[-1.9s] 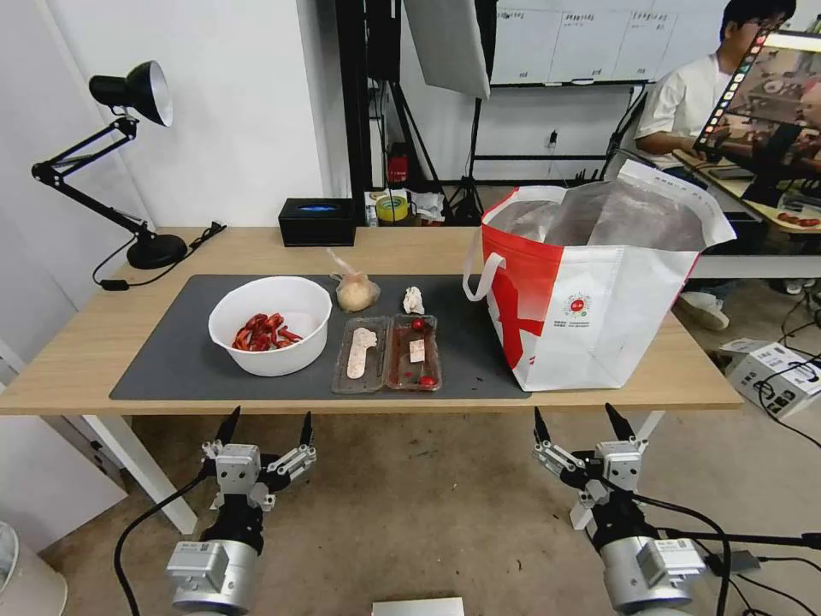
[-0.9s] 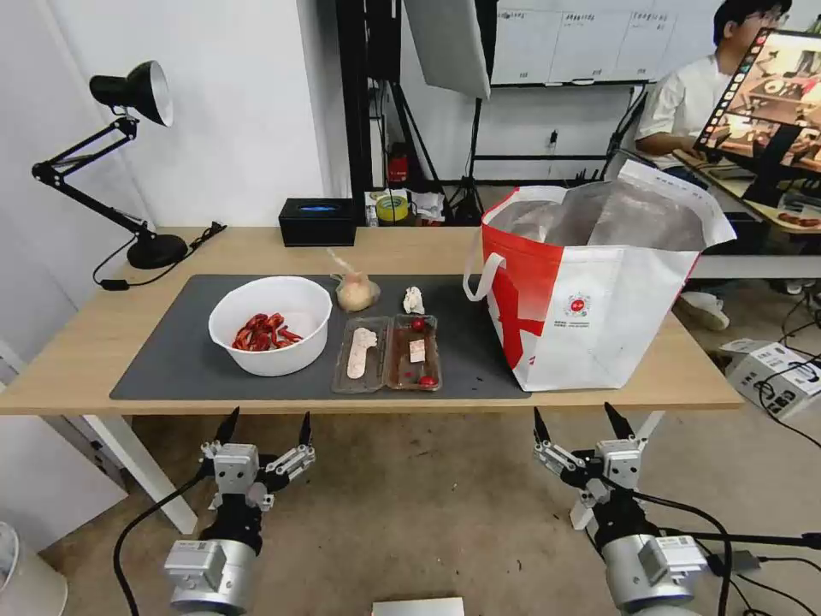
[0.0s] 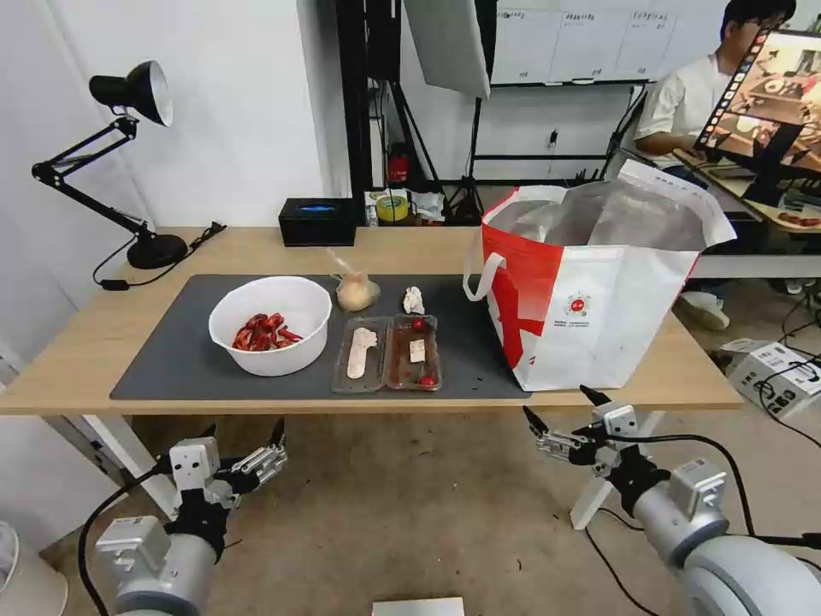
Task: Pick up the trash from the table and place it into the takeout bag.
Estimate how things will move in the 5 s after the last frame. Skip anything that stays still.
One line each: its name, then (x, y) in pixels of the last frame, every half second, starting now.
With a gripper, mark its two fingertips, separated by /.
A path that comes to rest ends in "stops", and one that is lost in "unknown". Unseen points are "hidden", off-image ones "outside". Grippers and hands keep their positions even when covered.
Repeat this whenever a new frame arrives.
robot's left gripper: (215, 429)/(282, 420) (243, 426)/(296, 403) (298, 421)/(326, 383) (310, 409)/(335, 371) (343, 406)/(370, 373) (373, 398)/(400, 366) (383, 396)/(411, 363) (380, 396)/(407, 362) (375, 397)/(400, 363) (375, 395)/(400, 359) (369, 390)/(393, 354)
robot's right gripper: (584, 391)/(526, 410) (580, 392)/(523, 411) (578, 399)/(521, 418) (560, 395)/(505, 417) (560, 398)/(505, 419) (560, 400)/(506, 421) (561, 403)/(507, 423) (561, 404)/(507, 424) (557, 409)/(503, 428) (556, 413)/(503, 432) (553, 416)/(499, 435)

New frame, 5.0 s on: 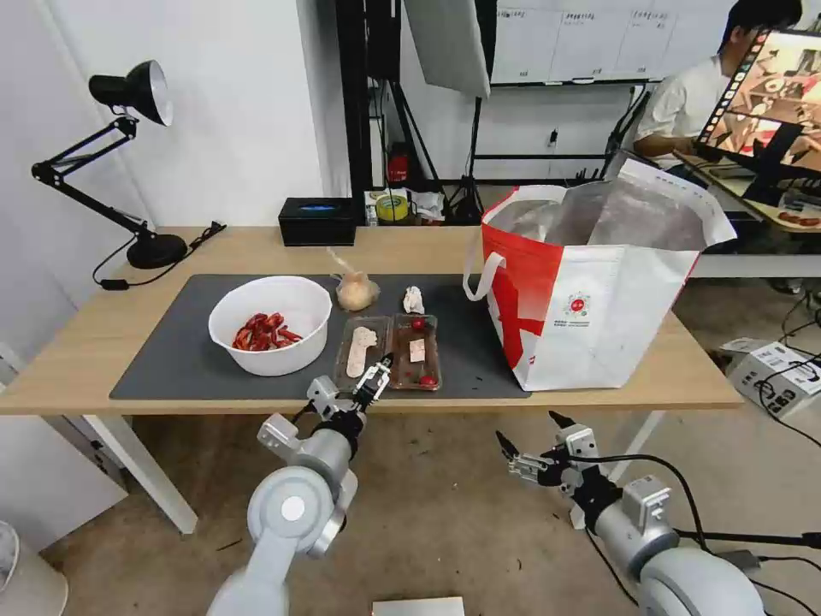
clear plastic clamshell box: (389, 353) (391, 346) (403, 340) (413, 349) stops
robot's left gripper: (369, 390)/(393, 354) (367, 375)/(388, 338) (372, 354)/(392, 317) (399, 346)/(423, 311) (398, 332)/(445, 333) (412, 326)/(440, 342) (409, 348)/(411, 349) (403, 360)/(403, 360) stops
robot's right gripper: (553, 416)/(499, 435) (550, 419)/(497, 438) (549, 421)/(496, 441) (557, 421)/(502, 441) (557, 418)/(502, 437) (552, 387)/(502, 391) (535, 350)/(499, 340) (494, 350)/(463, 332) (475, 344)/(443, 326) (469, 345)/(433, 329) (448, 342)/(411, 326)

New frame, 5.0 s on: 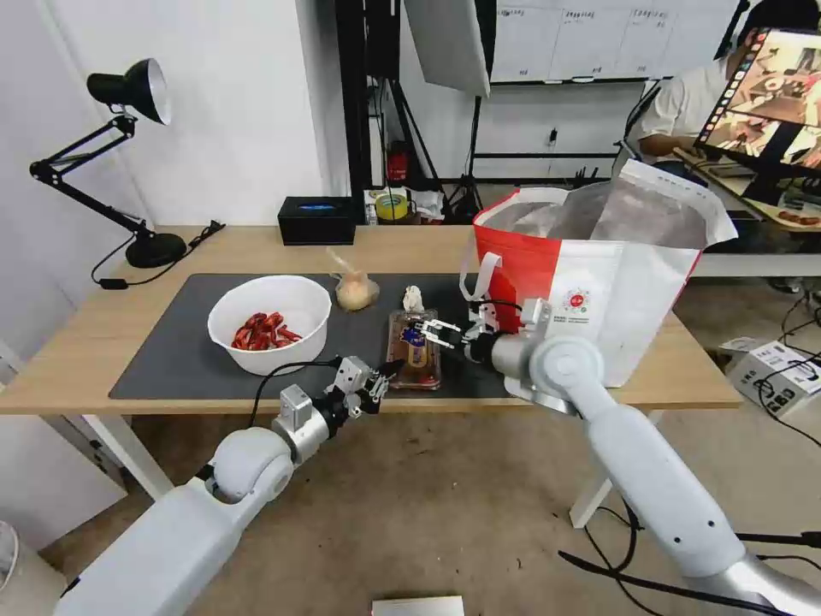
clear plastic clamshell box: (413, 349) (413, 349) (411, 349) (410, 350) (408, 350) (407, 339) (407, 329) (419, 263) (511, 170) (573, 182) hidden
robot's left gripper: (404, 362)/(404, 362) (402, 361)/(402, 361) (402, 362)/(403, 362) (400, 364)/(400, 364) (400, 365)/(400, 365) (393, 359)/(393, 359) (356, 361)/(356, 361) (330, 389)/(335, 392) (313, 393)/(346, 410) (314, 398)/(365, 424) (315, 397)/(366, 423)
robot's right gripper: (448, 342)/(411, 326) (432, 349)/(394, 336) (428, 348)/(389, 335) (422, 349)/(383, 337) (417, 352)/(382, 342) (406, 354)/(391, 350) (400, 343)/(400, 342) (410, 274)/(410, 274) (515, 153)/(515, 153) (596, 176)/(596, 176) (576, 196)/(576, 195)

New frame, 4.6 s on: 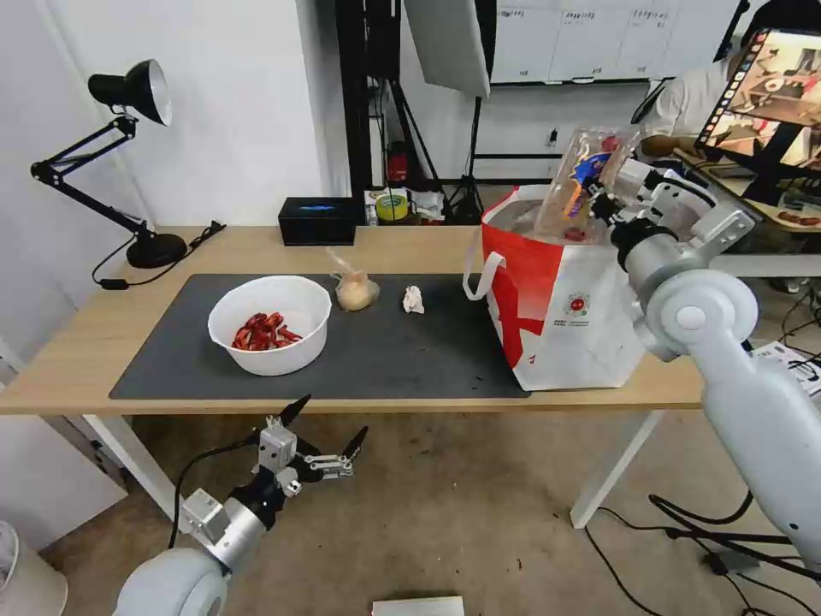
robot's left gripper: (315, 398)/(365, 424) (315, 397)/(366, 422) (316, 396)/(366, 422) (315, 396)/(366, 421) (309, 391)/(360, 416) (297, 389)/(350, 413) (263, 405)/(317, 423) (252, 411)/(306, 427) stops
robot's right gripper: (591, 180)/(591, 179) (572, 202)/(572, 202) (581, 215)/(564, 199) (586, 219)/(551, 189) (557, 180)/(512, 166) (516, 246)/(465, 263) (525, 349)/(472, 366) (533, 392)/(479, 403) (526, 395)/(473, 407) (475, 374)/(426, 391) (429, 317)/(381, 332)

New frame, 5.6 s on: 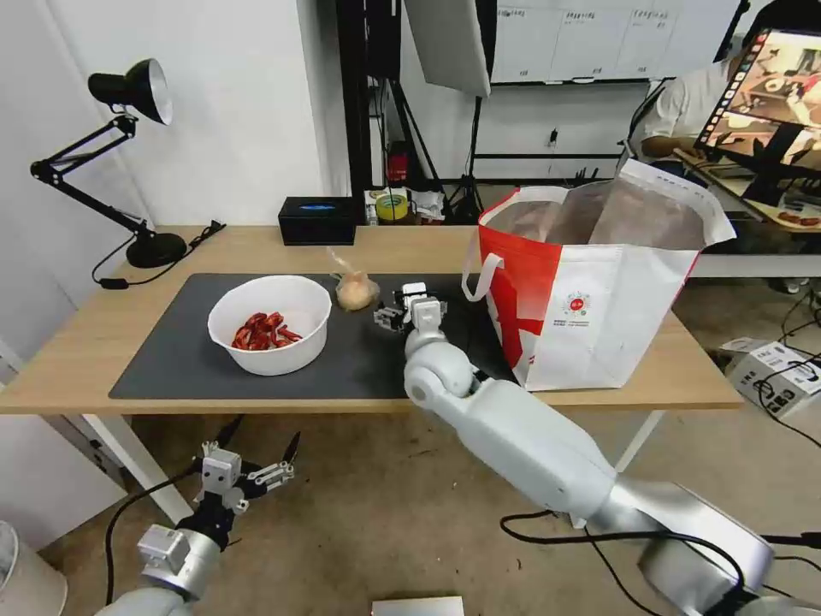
crumpled white tissue: hidden hidden hidden hidden hidden hidden hidden (410, 281) (425, 252) (548, 162) (573, 185)
robot's left gripper: (242, 419)/(299, 434) (239, 416)/(297, 431) (239, 413)/(297, 428) (240, 413)/(298, 428) (239, 415)/(298, 430) (241, 416)/(300, 431) (247, 417)/(306, 433) (247, 419)/(306, 435) (249, 422)/(309, 439) (258, 422)/(318, 439) (260, 419)/(319, 436)
robot's right gripper: (430, 297)/(382, 304) (427, 296)/(381, 300) (428, 291)/(384, 295) (438, 298)/(395, 302) (433, 303)/(397, 305) (421, 304)/(408, 304) (418, 298)/(418, 298) (409, 290)/(409, 290) (419, 265)/(419, 265) (526, 174)/(526, 174) (569, 197)/(557, 196)

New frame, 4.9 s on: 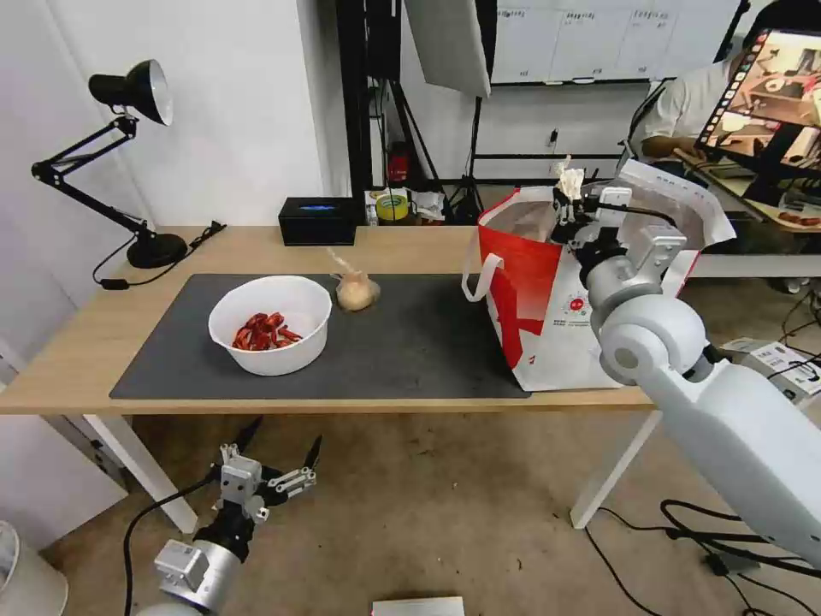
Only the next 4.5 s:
crumpled white tissue: (571, 182) (580, 194) (597, 187) hidden hidden hidden hidden hidden hidden hidden
robot's left gripper: (263, 420)/(322, 437) (261, 418)/(320, 435) (262, 415)/(321, 432) (264, 413)/(323, 430) (266, 409)/(324, 427) (260, 403)/(319, 420) stops
robot's right gripper: (560, 191)/(557, 190) (590, 204)/(552, 203) (610, 200)/(547, 204) (623, 189)/(557, 206) (621, 182)/(555, 205) (567, 184)/(509, 183) (534, 264)/(473, 281) (553, 366)/(493, 376) (557, 406)/(498, 414) (534, 395)/(477, 407)

